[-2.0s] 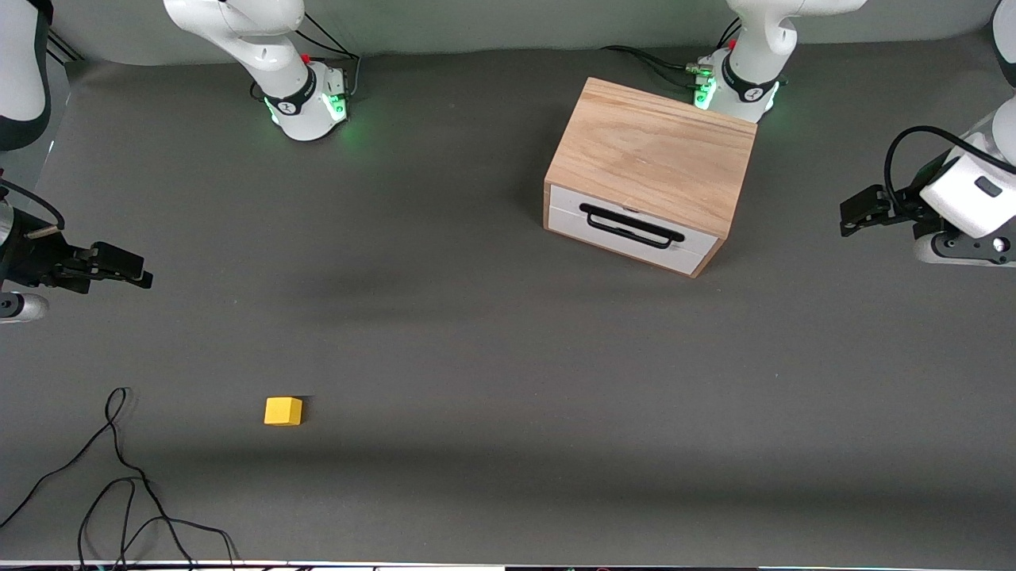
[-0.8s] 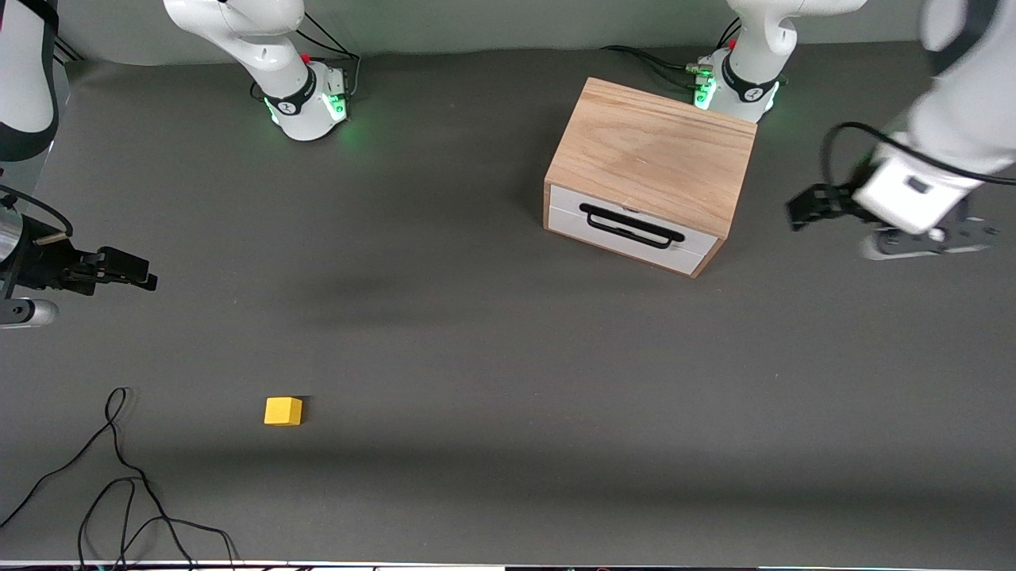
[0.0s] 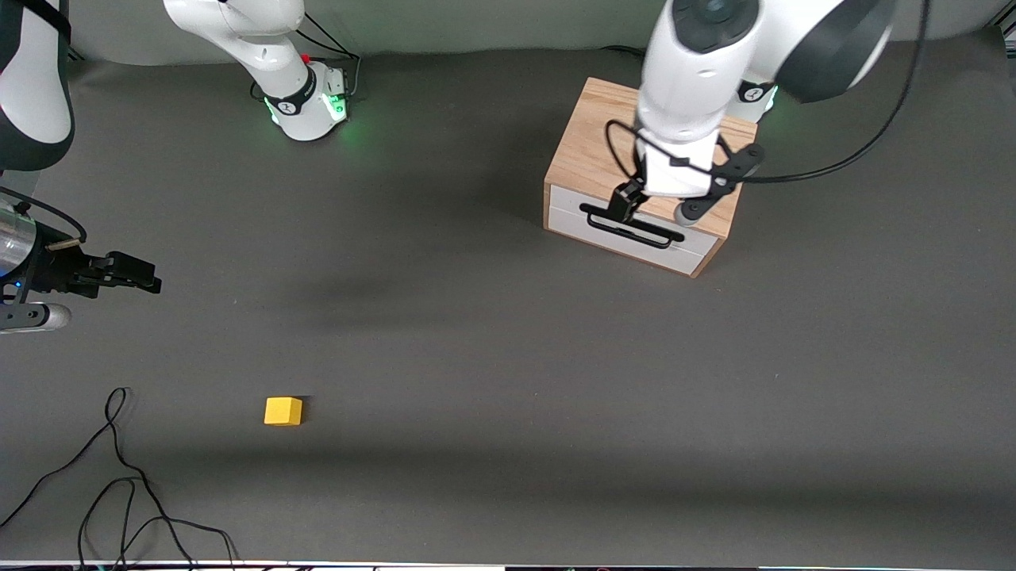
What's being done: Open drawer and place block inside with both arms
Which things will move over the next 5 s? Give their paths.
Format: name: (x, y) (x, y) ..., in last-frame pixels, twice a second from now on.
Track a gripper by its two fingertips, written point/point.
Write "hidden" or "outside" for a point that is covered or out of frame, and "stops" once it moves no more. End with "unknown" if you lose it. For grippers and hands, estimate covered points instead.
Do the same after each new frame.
white-fronted wooden drawer: (643, 194) (643, 194) (643, 194) (643, 194) (643, 194) (643, 194) (643, 194) (639, 203) (634, 213) (631, 222) (626, 235)
robot's left gripper: (628, 216)/(669, 178) (624, 237)/(647, 189) (617, 263)/(636, 215) (618, 268)/(637, 225) (616, 268)/(635, 227) (613, 272)/(630, 231) (611, 274)/(628, 233) (608, 279)/(625, 238) (604, 296)/(619, 254) (597, 311)/(612, 269) (591, 324)/(605, 282)
robot's right gripper: (100, 291)/(157, 287) (109, 290)/(164, 286) (109, 293)/(165, 289) (105, 295)/(161, 291) (105, 295)/(161, 291) (105, 297)/(161, 294) (106, 298)/(163, 295) (106, 304)/(162, 300) (110, 306)/(166, 302) stops

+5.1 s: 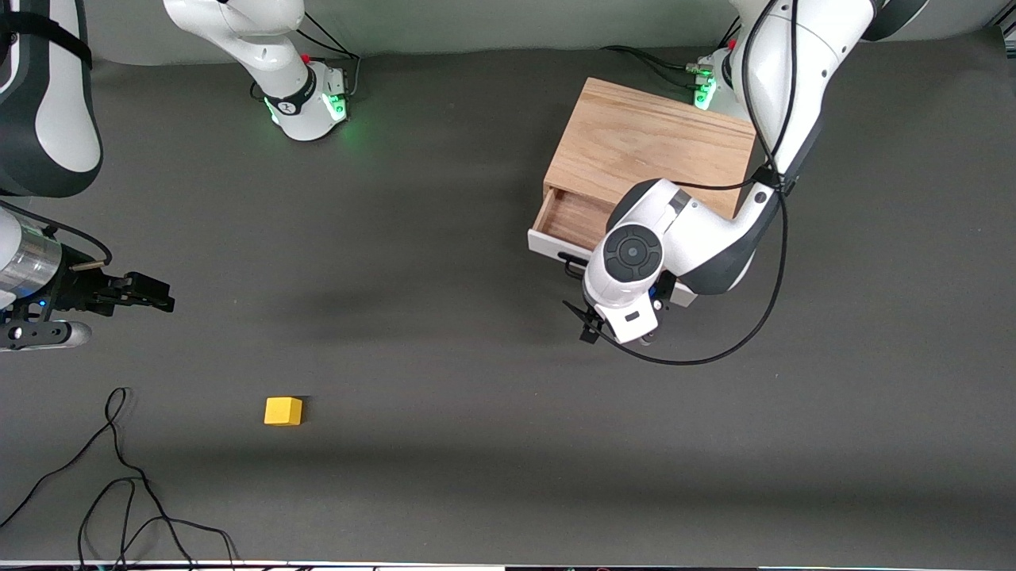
yellow block: (283, 411) (283, 411) (283, 411) (283, 411) (283, 411) (283, 411) (283, 411) (292, 408) (403, 328) hidden hidden
white-fronted wooden drawer: (625, 236) (618, 259) stops
robot's left gripper: (589, 328)/(604, 286) (580, 350)/(595, 308) (578, 361)/(592, 318) (588, 394)/(602, 347) (684, 379)/(706, 329) (790, 314)/(834, 275) (838, 258)/(898, 240) (865, 240)/(933, 241) (859, 230)/(926, 235) (861, 232)/(926, 234) (852, 234)/(918, 238)
robot's right gripper: (115, 310)/(170, 307) (117, 316)/(171, 313) (119, 318)/(173, 315) (132, 333)/(185, 330) (208, 386)/(252, 383) (258, 408)/(300, 404) (273, 412)/(297, 410) (285, 401)/(310, 403) (387, 322)/(416, 332) (515, 236)/(544, 247) (558, 233)/(584, 244)

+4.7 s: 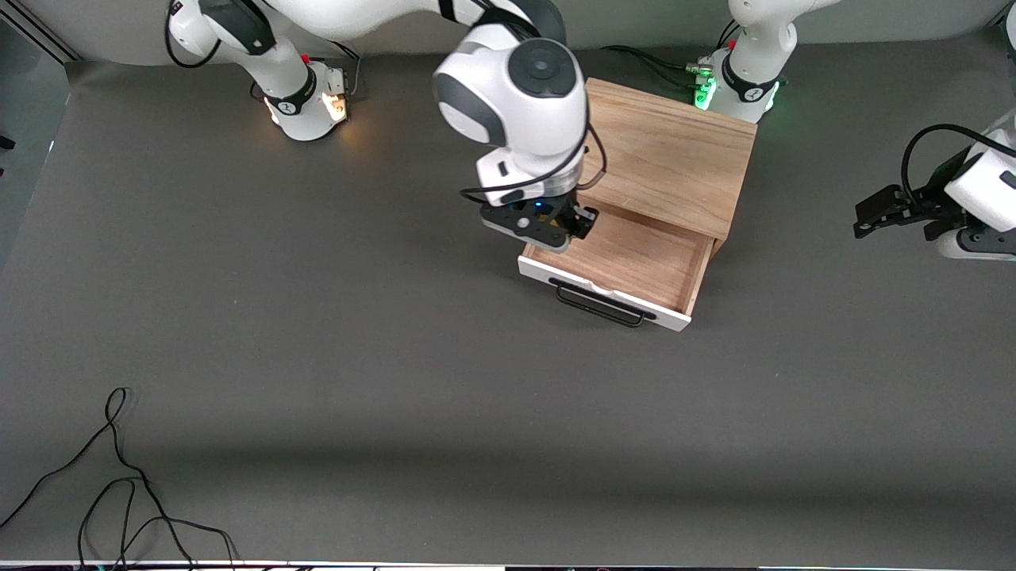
robot's right gripper: (537, 228)/(565, 239) (568, 235)/(593, 246) (573, 240)/(598, 250) (575, 242)/(599, 252) (569, 241)/(605, 255) (568, 241)/(611, 257) (533, 240)/(582, 256) (408, 238)/(464, 252) (272, 264)/(330, 272) (153, 270)/(210, 277) (117, 268)/(174, 273)

